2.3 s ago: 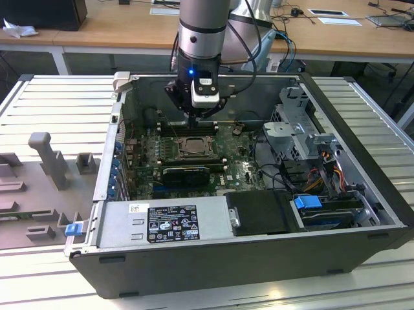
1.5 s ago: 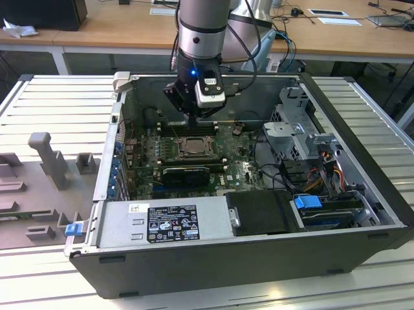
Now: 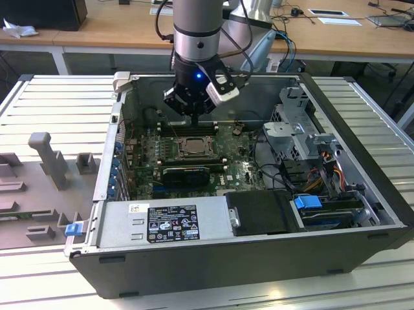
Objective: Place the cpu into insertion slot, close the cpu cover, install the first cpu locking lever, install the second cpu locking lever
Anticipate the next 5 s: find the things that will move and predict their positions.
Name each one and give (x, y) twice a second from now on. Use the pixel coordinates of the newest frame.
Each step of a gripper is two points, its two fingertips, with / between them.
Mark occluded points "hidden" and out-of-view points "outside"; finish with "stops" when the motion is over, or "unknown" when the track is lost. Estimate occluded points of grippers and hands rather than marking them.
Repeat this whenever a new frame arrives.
gripper: (194, 127)/(194, 127) (192, 127)/(192, 127) (190, 128)/(189, 128) (186, 128)/(186, 128) (182, 128)/(181, 128) (171, 129)/(171, 129) (164, 129)/(164, 129) (162, 127)/(162, 127) (162, 124)/(162, 124) (163, 122)/(162, 122) (167, 122)/(166, 122)

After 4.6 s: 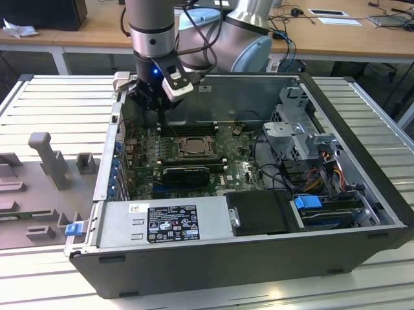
metal cpu locking lever: (171, 127) (174, 126) (175, 125) (176, 125) (177, 125) (181, 127) (187, 130) (192, 132) stops
gripper: (163, 122)/(163, 122) (167, 122)/(167, 122) (169, 122)/(169, 122) (171, 122)/(171, 122) (172, 122)/(172, 122) (179, 122)/(179, 122) (192, 122)/(192, 122) (194, 126)/(194, 126) (194, 127)/(194, 127) (195, 127)/(195, 127) (197, 128)/(197, 128)

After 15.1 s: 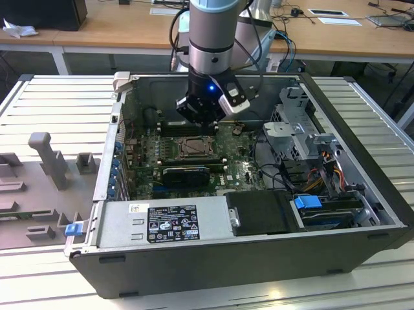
gripper: (204, 134)/(204, 134) (205, 139)/(204, 139) (205, 142)/(204, 142) (204, 145)/(204, 145) (205, 149)/(205, 149) (205, 149)/(204, 149) (203, 151)/(203, 151) (194, 152)/(194, 152) (189, 155)/(189, 155) (186, 155)/(185, 155) (183, 155)/(183, 155)

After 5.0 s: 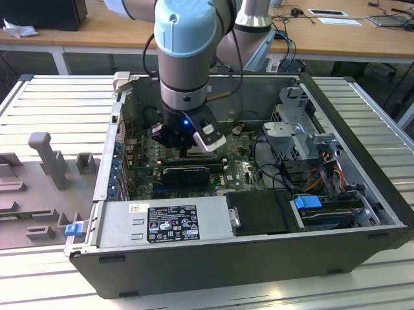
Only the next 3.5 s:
gripper: (183, 155)/(183, 155) (181, 156)/(181, 156) (180, 156)/(179, 156) (179, 158)/(178, 158) (179, 158)/(178, 158) (178, 157)/(178, 157) (178, 153)/(177, 153) (178, 146)/(177, 146)

